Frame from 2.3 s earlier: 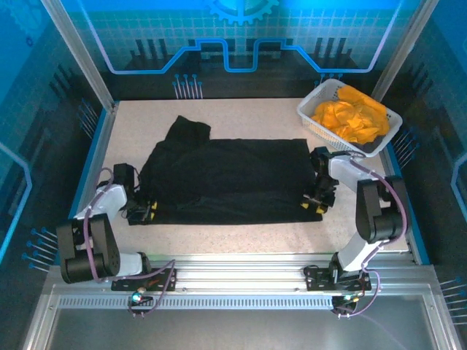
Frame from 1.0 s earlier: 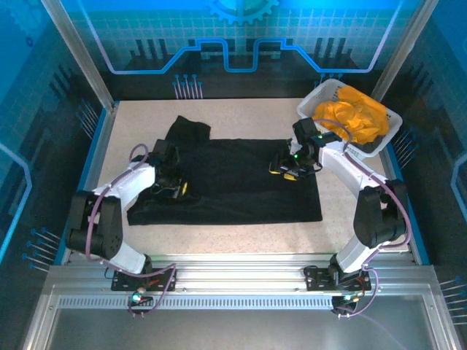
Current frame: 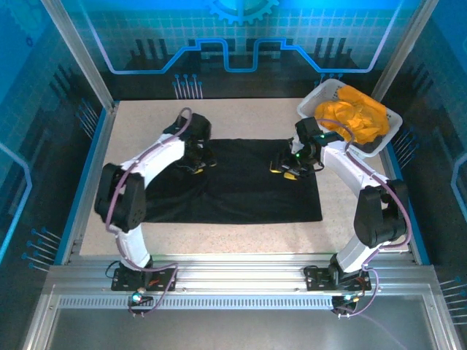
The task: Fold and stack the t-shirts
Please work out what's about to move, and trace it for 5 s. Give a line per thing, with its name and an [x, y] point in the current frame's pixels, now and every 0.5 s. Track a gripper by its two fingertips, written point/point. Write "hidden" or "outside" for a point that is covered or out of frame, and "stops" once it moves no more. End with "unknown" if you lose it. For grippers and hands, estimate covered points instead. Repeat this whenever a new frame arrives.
black t-shirt: [222, 179] [222, 179] [222, 179] [222, 179] [222, 179] [222, 179] [222, 179] [222, 179] [221, 180] [219, 189] [215, 197]
robot's left gripper: [201, 169]/[211, 165] [168, 168]/[175, 160] [169, 171]/[172, 168] [173, 158]/[174, 158] [174, 157]/[174, 157] [172, 156]/[172, 156] [169, 159]/[172, 159] [159, 165]/[164, 164] [162, 202]/[163, 201] [158, 210]/[158, 209] [145, 218]/[146, 214]
robot's right gripper: [273, 170]/[284, 175] [252, 168]/[262, 171] [251, 168]/[262, 172] [251, 168]/[262, 172] [252, 170]/[262, 173] [257, 174]/[267, 178] [259, 174]/[270, 178] [282, 184]/[289, 187] [292, 200]/[299, 203] [291, 213]/[299, 217] [290, 210]/[299, 214]

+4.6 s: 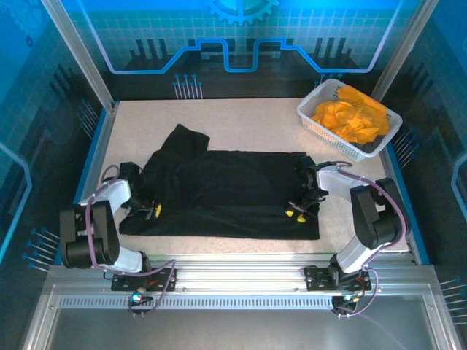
black t-shirt: [219, 192] [215, 197] [215, 197] [215, 197] [215, 197] [215, 197] [215, 197] [215, 197] [216, 201] [217, 211] [217, 214]
robot's left gripper: [157, 213]/[158, 212] [139, 203]/[142, 197] [147, 139]/[154, 130] [164, 136]/[173, 128] [171, 138]/[171, 137] [175, 130]/[175, 130] [176, 136]/[176, 136] [175, 134]/[175, 134] [159, 156]/[160, 156] [135, 189]/[135, 189] [135, 210]/[135, 209]
robot's right gripper: [291, 215]/[299, 220] [284, 194]/[295, 199] [267, 152]/[277, 156] [272, 162]/[282, 166] [275, 163]/[285, 168] [287, 148]/[296, 154] [292, 152]/[300, 157] [295, 155]/[296, 155] [301, 155]/[301, 156] [307, 180]/[307, 180] [308, 192]/[308, 192]

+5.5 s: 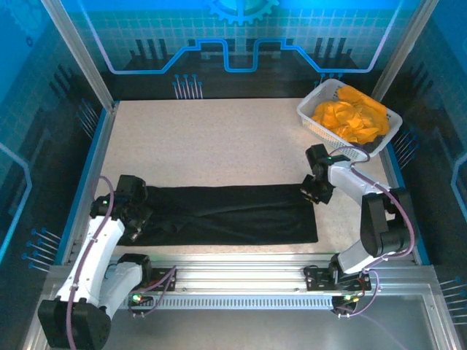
black t-shirt: [217, 215] [217, 215] [217, 215] [217, 215] [217, 215] [220, 206] [224, 194] [228, 182] stops
robot's left gripper: [140, 225]/[140, 225] [143, 231]/[143, 231] [148, 235]/[148, 235] [157, 234]/[157, 234] [160, 235]/[168, 222] [160, 214]/[165, 204] [166, 189]/[172, 179] [166, 168]/[173, 158] [198, 194]/[211, 191] [193, 206]/[207, 205] [202, 199]/[202, 199]
robot's right gripper: [309, 198]/[311, 199] [306, 196]/[309, 198] [304, 207]/[304, 207] [305, 204]/[306, 204] [292, 196]/[292, 197] [281, 197]/[283, 198] [286, 177]/[287, 178] [280, 153]/[287, 157] [274, 169]/[282, 173] [273, 167]/[282, 172] [275, 171]/[283, 177]

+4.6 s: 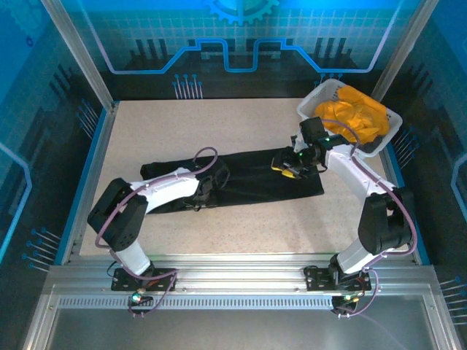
robot's left gripper: [193, 205]/[206, 204] [203, 197]/[203, 197] [197, 193]/[197, 193] [211, 205]/[215, 196] [185, 190]/[188, 183] [174, 212]/[181, 203] [181, 223]/[189, 215] [185, 220]/[185, 220] [170, 218]/[170, 218] [164, 220]/[164, 220] [188, 201]/[198, 200]
robot's right gripper: [274, 167]/[282, 172] [275, 172]/[283, 177] [274, 172]/[283, 177] [274, 175]/[283, 180] [273, 176]/[281, 180] [272, 175]/[280, 180] [271, 177]/[279, 182] [270, 177]/[278, 181] stops

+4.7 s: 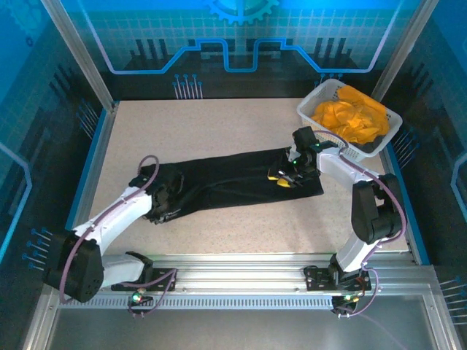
robot's left gripper: [161, 217]/[168, 214] [203, 204]/[214, 205] [206, 202]/[207, 202] [185, 195]/[196, 194] [153, 199]/[162, 193] [155, 197]/[163, 190] [157, 199]/[165, 192] [160, 198]/[166, 192] [162, 201]/[168, 194] [158, 194]/[164, 189] [161, 189]/[166, 185]
robot's right gripper: [270, 178]/[278, 182] [265, 169]/[272, 174] [266, 170]/[274, 175] [266, 170]/[274, 176] [256, 167]/[264, 172] stops

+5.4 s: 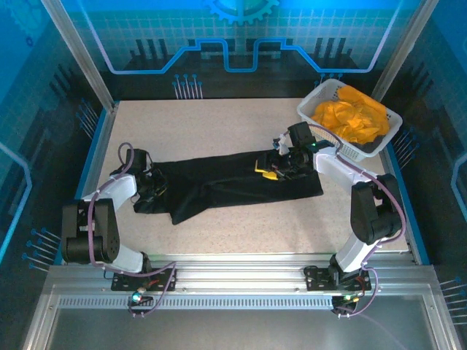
black t-shirt: [227, 182] [227, 181] [228, 180] [227, 180] [226, 181] [230, 180] [235, 178] [235, 174] stops
robot's left gripper: [164, 188]/[164, 188] [161, 176]/[161, 176] [156, 167]/[156, 166] [155, 175]/[156, 175] [150, 174]/[156, 167] [179, 187]/[182, 184] [203, 136]/[204, 135] [241, 114]/[245, 109] [214, 132]/[221, 124] [197, 241]/[207, 232] [214, 240]/[214, 240]
robot's right gripper: [256, 169]/[263, 174] [256, 170]/[263, 175] [258, 174]/[265, 179] [261, 175]/[269, 180] [283, 161]/[285, 162] [294, 169]/[295, 169] [278, 214]/[279, 214] [236, 210]/[236, 210] [261, 211]/[270, 214] [259, 234]/[270, 236] [263, 234]/[264, 234]

